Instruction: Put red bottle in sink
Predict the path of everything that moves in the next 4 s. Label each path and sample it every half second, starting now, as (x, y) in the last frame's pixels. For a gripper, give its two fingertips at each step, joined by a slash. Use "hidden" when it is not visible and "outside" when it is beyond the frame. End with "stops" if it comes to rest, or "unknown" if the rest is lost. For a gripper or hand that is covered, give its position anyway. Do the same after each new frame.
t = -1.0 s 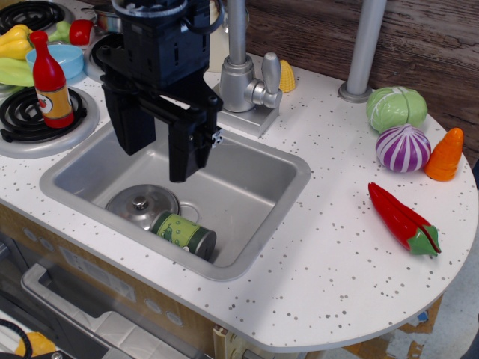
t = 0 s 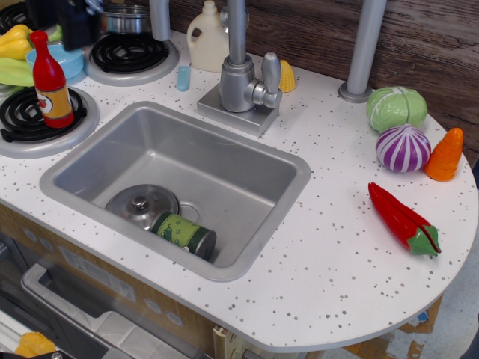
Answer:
red bottle with orange label: (51, 85) (51, 85) (51, 85) (51, 85) (52, 86) (75, 85) (153, 137) (193, 151) (202, 157)
black robot gripper: (42, 28)/(77, 48) (29, 14)/(58, 34) (26, 25)/(52, 43) (32, 40)/(55, 56) (40, 58)/(52, 66) (64, 52)/(75, 60) (144, 105)/(153, 114) (187, 119)/(194, 128) (199, 129)/(204, 138)

